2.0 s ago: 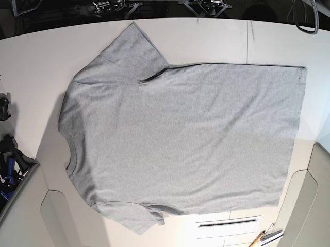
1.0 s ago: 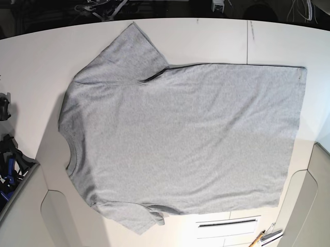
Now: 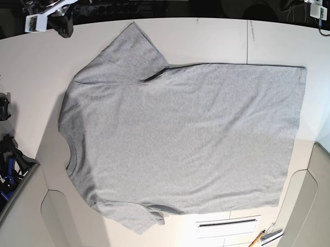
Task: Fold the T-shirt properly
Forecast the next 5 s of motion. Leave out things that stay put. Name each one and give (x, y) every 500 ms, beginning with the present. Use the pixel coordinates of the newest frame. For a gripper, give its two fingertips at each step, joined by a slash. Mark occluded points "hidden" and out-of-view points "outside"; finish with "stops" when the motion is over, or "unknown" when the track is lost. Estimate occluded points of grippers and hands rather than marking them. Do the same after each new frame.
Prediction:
grey T-shirt: (176, 135) (176, 135) (176, 135) (176, 135) (176, 135) (176, 135) (176, 135) (176, 135) (176, 135) (177, 134) (179, 122)
robot's left gripper: (279, 10)/(278, 10) (287, 25)/(286, 25) (286, 29)/(286, 29) (286, 34)/(282, 33) (287, 36)/(282, 34) (299, 66)/(291, 65) (319, 68)/(313, 73) (306, 73)/(302, 78) (299, 71)/(295, 75) (293, 71)/(293, 71) (303, 56)/(302, 56)
robot's right gripper: (64, 33)/(64, 34) (31, 66)/(31, 66) (39, 83)/(31, 75) (68, 85)/(61, 76) (85, 81)/(84, 80) (85, 81)/(85, 80) (85, 81)/(85, 80) (85, 81)/(85, 80) (85, 81)/(85, 80) (86, 81)/(85, 80) (73, 71)/(72, 71)

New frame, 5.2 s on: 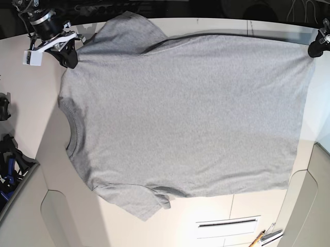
grey T-shirt: (180, 116) (175, 100) (174, 102) (173, 105) (173, 108) (173, 109) stops
robot's left gripper: (312, 55)/(311, 55) (312, 36)/(311, 36) (310, 24)/(309, 24) (314, 63)/(313, 63) (312, 77)/(311, 77) (313, 79)/(312, 79) (317, 81)/(311, 81) (317, 81)/(312, 82) stops
robot's right gripper: (68, 64)/(67, 64) (50, 40)/(49, 40) (54, 24)/(53, 24) (56, 63)/(55, 63) (73, 84)/(72, 84) (73, 97)/(72, 97) (77, 102)/(64, 101) (69, 80)/(56, 78) (91, 37)/(81, 35) (125, 31)/(125, 31) (122, 86)/(121, 86)

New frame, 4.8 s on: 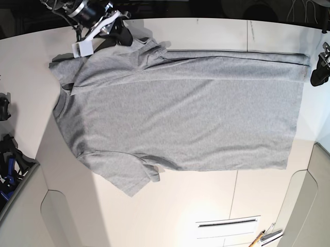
grey T-shirt: (173, 111) (174, 112) (174, 112) (174, 112) (174, 112) (173, 101) (171, 84) stops
robot's left gripper: (316, 84)/(311, 84) (316, 84)/(311, 84) (316, 84)/(311, 84) (294, 82)/(293, 82) (283, 69)/(282, 69) (288, 44)/(287, 44) (286, 44)/(279, 42) (300, 61)/(291, 58) (300, 62)/(291, 58) (313, 90)/(304, 88) (315, 133)/(307, 139)
robot's right gripper: (125, 51)/(125, 51) (114, 125)/(114, 125) (122, 122)/(114, 124) (92, 104)/(92, 104) (80, 81)/(80, 81) (73, 45)/(73, 45) (64, 60)/(64, 60) (43, 109)/(27, 110) (66, 133)/(57, 130) (82, 121)/(81, 121) (81, 122)/(80, 122)

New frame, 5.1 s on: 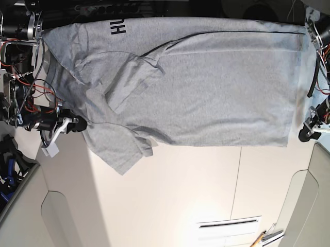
grey T-shirt: (172, 84) (172, 84) (172, 89) (170, 78) (168, 67) (168, 66) stops
robot's left gripper: (304, 135)/(297, 142) (277, 146)/(276, 147) (285, 159)/(284, 160) (301, 124)/(301, 124) (297, 89)/(296, 89) (297, 83)/(293, 82) (298, 84)/(291, 84) stops
robot's right gripper: (81, 122)/(81, 122) (81, 122)/(80, 122) (66, 143)/(65, 143) (67, 96)/(66, 97) (62, 85)/(61, 86) (65, 83)/(56, 87) (74, 116)/(61, 121) (91, 135)/(79, 136) (110, 125)/(103, 127) (112, 129)/(111, 129) (130, 76)/(129, 77)

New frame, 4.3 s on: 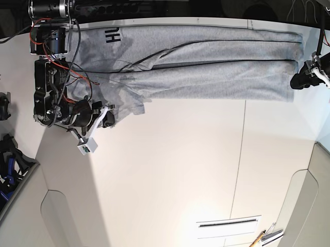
grey T-shirt: (169, 65) (169, 64) (170, 63) (170, 62) (170, 62) (170, 62) (169, 62) (157, 62) (141, 62) (135, 62) (134, 62)
robot's left gripper: (298, 86)/(291, 85) (298, 86)/(291, 85) (299, 88)/(292, 87) (314, 87)/(303, 87) (304, 66)/(296, 69) (295, 64)/(288, 67) (285, 66)/(284, 66) (269, 77)/(268, 77) (193, 65)/(192, 63) (169, 66)/(168, 65) (169, 75)/(162, 65)
robot's right gripper: (108, 124)/(107, 124) (129, 109)/(128, 109) (138, 50)/(128, 55) (128, 66)/(112, 74) (82, 81)/(65, 85) (61, 83)/(45, 84) (62, 76)/(48, 75) (45, 73)/(31, 72) stops

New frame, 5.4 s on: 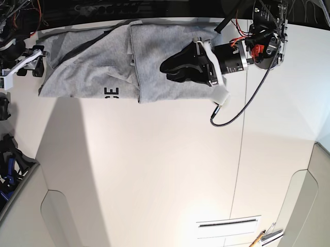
grey T-shirt: (134, 62) (134, 62) (134, 62) (138, 61) (157, 61) (177, 62) (182, 62) stops
robot's left gripper: (170, 75)/(163, 64) (170, 74)/(163, 64) (171, 75)/(164, 65) (246, 71)/(245, 71) (228, 55)/(227, 55) (220, 52)/(219, 52) (220, 52)/(219, 52) (220, 53)/(219, 52) (226, 55)/(226, 55) stops
robot's right gripper: (34, 75)/(21, 74) (55, 80)/(48, 75) (61, 70)/(60, 70) (54, 88)/(53, 87) (135, 86)/(134, 87) (195, 80)/(193, 81) (214, 69)/(209, 74) (237, 71)/(229, 80) (211, 81)/(211, 81) (158, 76)/(158, 76) (152, 75)/(151, 75)

